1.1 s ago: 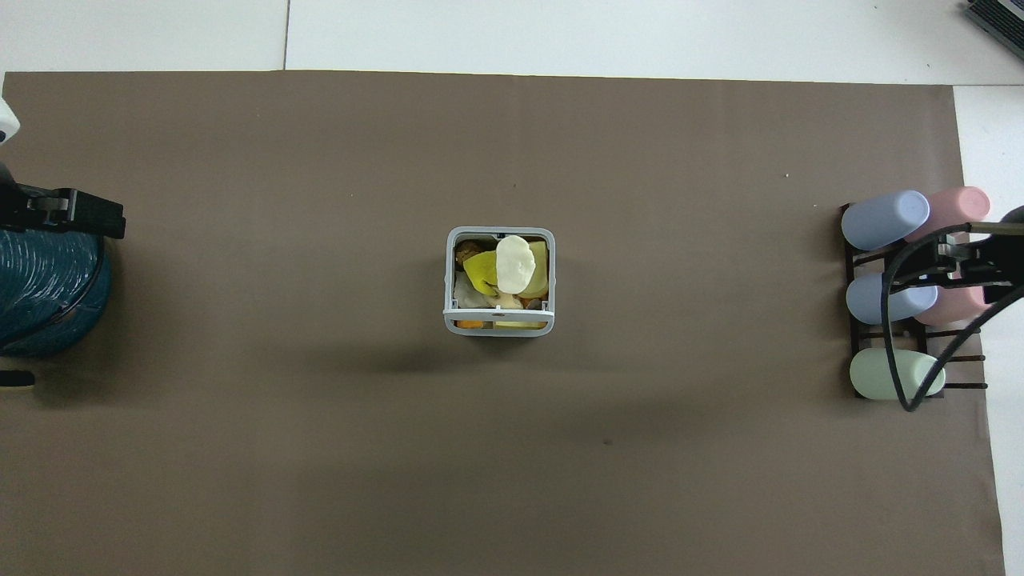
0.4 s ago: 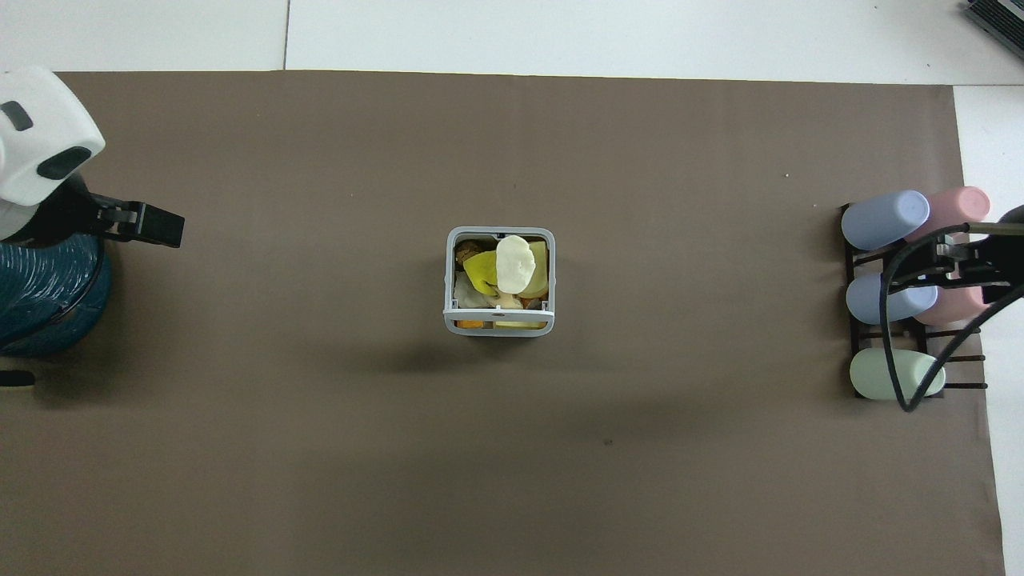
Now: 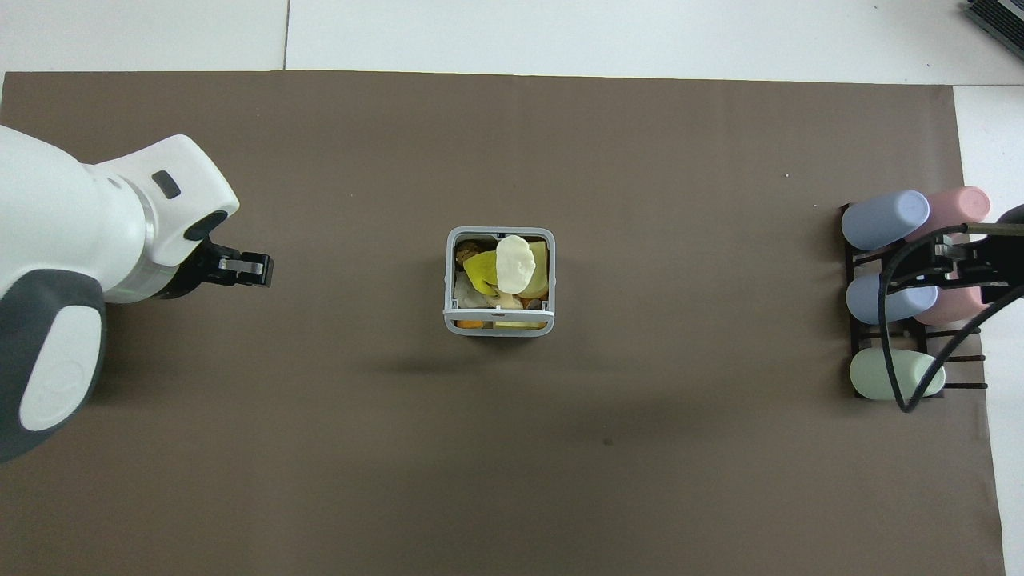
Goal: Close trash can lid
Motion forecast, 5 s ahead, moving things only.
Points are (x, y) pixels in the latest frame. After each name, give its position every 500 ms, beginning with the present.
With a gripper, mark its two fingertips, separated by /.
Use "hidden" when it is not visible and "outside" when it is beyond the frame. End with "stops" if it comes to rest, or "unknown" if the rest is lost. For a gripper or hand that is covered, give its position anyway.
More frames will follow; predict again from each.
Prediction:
white trash can lid: (499, 320) (499, 320) (499, 320) (500, 313) (501, 294) (501, 283) stops
robot's left gripper: (261, 273)/(212, 267) (359, 307)/(358, 307) (438, 335)/(437, 335) (471, 313)/(470, 313) (493, 281)/(492, 281) (498, 266)/(497, 266) (502, 260)/(501, 260) (505, 258)/(504, 258) (461, 233)/(460, 233) (346, 215)/(346, 215) (220, 231)/(219, 231)
robot's right gripper: (990, 284)/(895, 278) (990, 284)/(895, 278) (990, 284)/(895, 278) (990, 284)/(895, 278) (990, 284)/(895, 278) (990, 285)/(895, 278) (990, 285)/(895, 278) (990, 285)/(895, 278) (990, 285)/(895, 278) (981, 282)/(887, 275) (961, 279)/(872, 274)

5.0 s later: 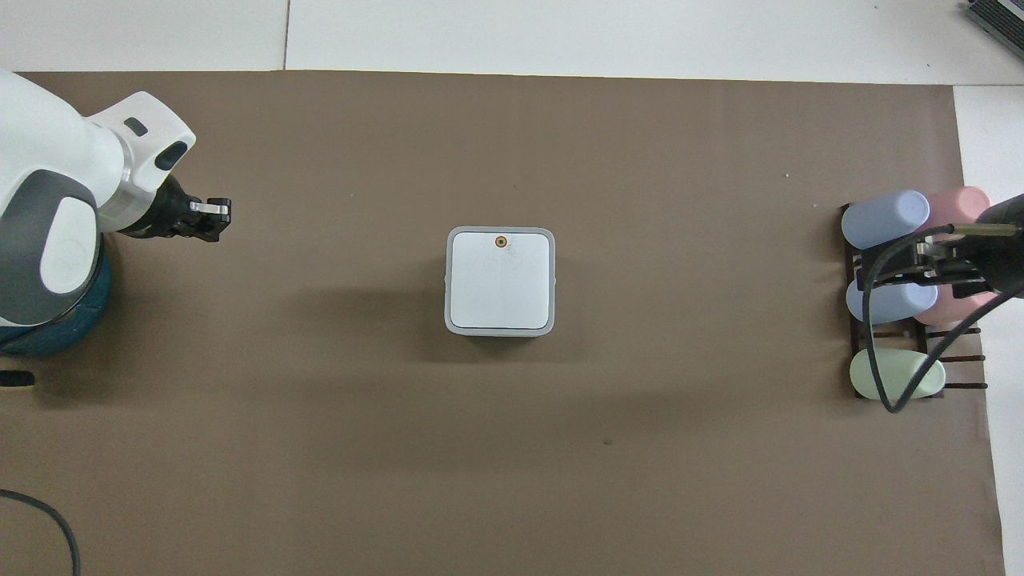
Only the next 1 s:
robot's left gripper: (211, 232)/(210, 232) (104, 247)/(103, 247) (83, 254)/(38, 255)

